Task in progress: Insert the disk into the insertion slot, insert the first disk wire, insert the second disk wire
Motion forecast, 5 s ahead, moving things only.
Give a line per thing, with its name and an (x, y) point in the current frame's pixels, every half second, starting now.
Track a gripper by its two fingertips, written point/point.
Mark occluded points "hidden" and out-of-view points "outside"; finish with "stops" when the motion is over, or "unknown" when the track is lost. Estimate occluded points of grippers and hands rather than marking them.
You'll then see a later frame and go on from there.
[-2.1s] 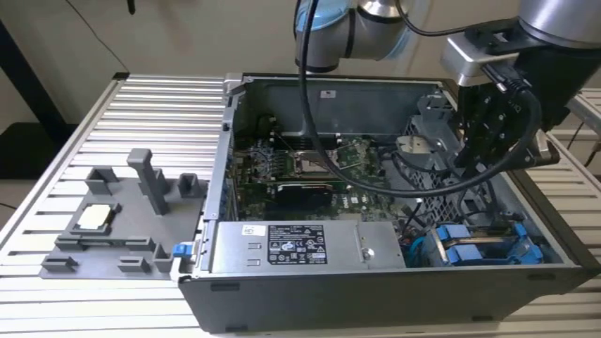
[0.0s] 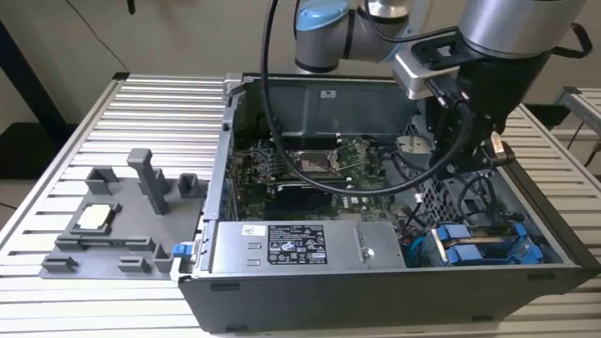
black disk wire: (413, 169) (413, 169) (413, 169) (414, 168) (415, 169) (416, 171) (420, 174) (424, 177) (428, 179) (433, 180) (438, 182)
gripper: (437, 165)/(444, 175) (435, 166)/(442, 176) (435, 166)/(442, 176) (437, 169)/(441, 173) (437, 169)/(440, 173) (441, 172)/(443, 176) (446, 177)/(448, 181) (450, 183)/(453, 186) (454, 188)/(456, 192) (457, 192)/(460, 196) (466, 194)/(469, 198)

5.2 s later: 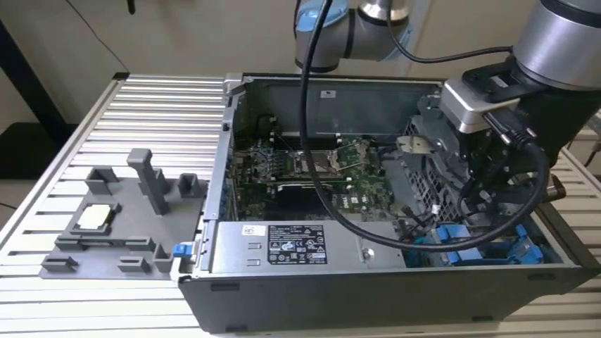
black disk wire: (439, 182) (442, 183) (445, 184) (448, 185) (450, 187) (452, 189) (454, 191) stops
gripper: (469, 194)/(472, 198) (471, 196)/(474, 200) (472, 198)/(475, 202) (473, 200)/(476, 204) (475, 204)/(477, 208) (478, 210)/(480, 214) (479, 212)/(482, 216) (483, 213)/(485, 217) (483, 215)/(485, 220) stops

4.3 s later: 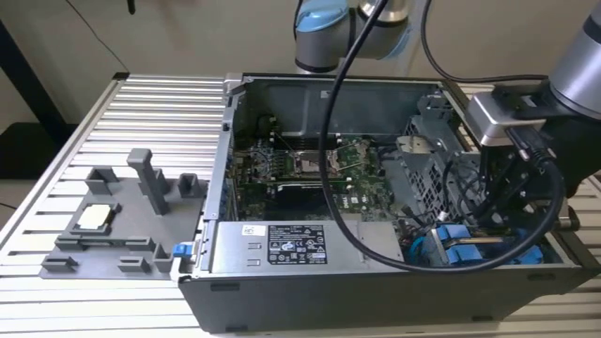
gripper: (482, 217)/(485, 221) (483, 218)/(485, 222) (483, 218)/(485, 222) (483, 216)/(485, 221) (484, 217)/(486, 221) (484, 218)/(486, 222) (483, 219)/(485, 224) (482, 221)/(484, 226) (481, 215)/(488, 229) (486, 209)/(493, 224) (495, 198)/(503, 213)

